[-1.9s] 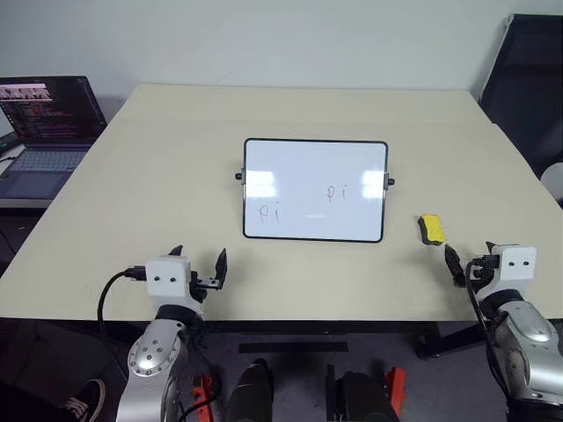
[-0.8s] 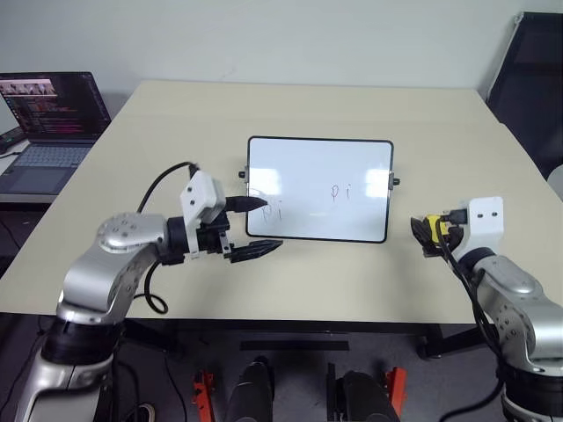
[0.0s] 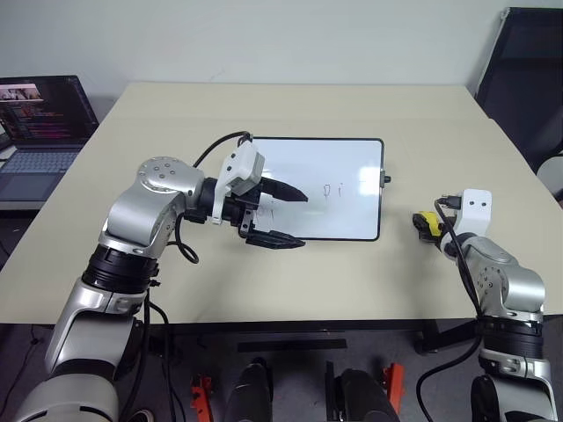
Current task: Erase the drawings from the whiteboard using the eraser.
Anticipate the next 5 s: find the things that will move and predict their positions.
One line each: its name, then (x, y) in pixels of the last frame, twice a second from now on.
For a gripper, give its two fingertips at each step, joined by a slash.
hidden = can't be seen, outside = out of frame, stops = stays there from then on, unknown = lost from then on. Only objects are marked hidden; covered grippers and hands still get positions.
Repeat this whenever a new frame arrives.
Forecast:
yellow and black eraser: (428, 226) (428, 226) (419, 227) (371, 213) (350, 200) (338, 189) (327, 187) (332, 183) (335, 187) (346, 198) (347, 193)
left gripper: (309, 200)/(306, 244) (302, 199)/(300, 241) (288, 208)/(293, 247) (264, 206)/(280, 240) (257, 204)/(277, 236) stops
right gripper: (413, 215)/(449, 216) (416, 217)/(441, 218) (407, 220)/(428, 219) (357, 211)/(377, 203) (337, 201)/(356, 191) (327, 191)/(345, 181) (318, 190)/(335, 179) (322, 186)/(340, 175) (325, 191)/(342, 179) (336, 202)/(351, 189) (338, 196)/(353, 184)

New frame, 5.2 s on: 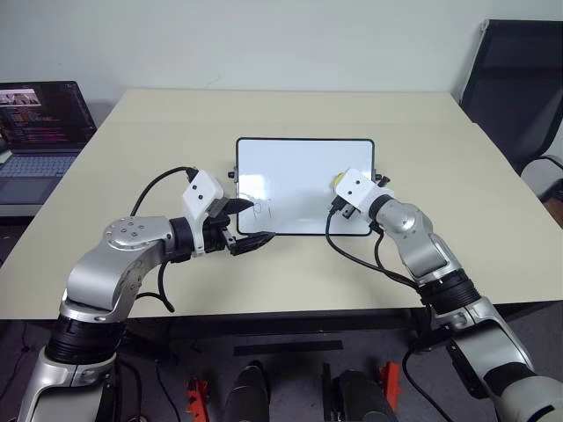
yellow and black eraser: (346, 186) (339, 194) (336, 203) (319, 207) (298, 216) (277, 204) (274, 213) (268, 213) (258, 210) (257, 204) (262, 206)
left gripper: (255, 204)/(276, 233) (253, 204)/(274, 233) (234, 201)/(258, 228) (214, 216)/(240, 240) (194, 231)/(221, 254) (189, 236)/(217, 258) (192, 235)/(220, 258) stops
right gripper: (336, 189)/(353, 178) (330, 200)/(343, 186) (327, 208)/(340, 194) (309, 213)/(321, 197) (288, 222)/(298, 204) (268, 211)/(277, 193) (266, 221)/(270, 203) (260, 221)/(262, 204) (249, 218)/(251, 202) (247, 213)/(248, 196) (252, 215)/(253, 198)

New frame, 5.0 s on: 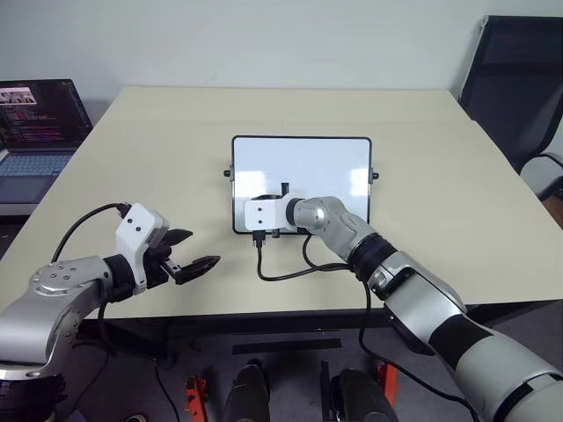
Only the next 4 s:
yellow and black eraser: (262, 206) (268, 200) (309, 206) (361, 214) (405, 223) (409, 222) (411, 221) stops
left gripper: (194, 233)/(221, 257) (196, 232)/(223, 256) (239, 224)/(260, 253) (292, 216)/(307, 249) (343, 210)/(351, 247) (350, 210)/(358, 247) (304, 199)/(321, 228) (192, 187)/(231, 196) (162, 218)/(205, 218)
right gripper: (252, 215)/(253, 198) (259, 207)/(262, 190) (300, 210)/(308, 197) (350, 214)/(365, 205) (391, 217)/(413, 215) (395, 214)/(423, 213) (395, 213)/(429, 211) (395, 218)/(434, 212) (404, 224)/(443, 220)

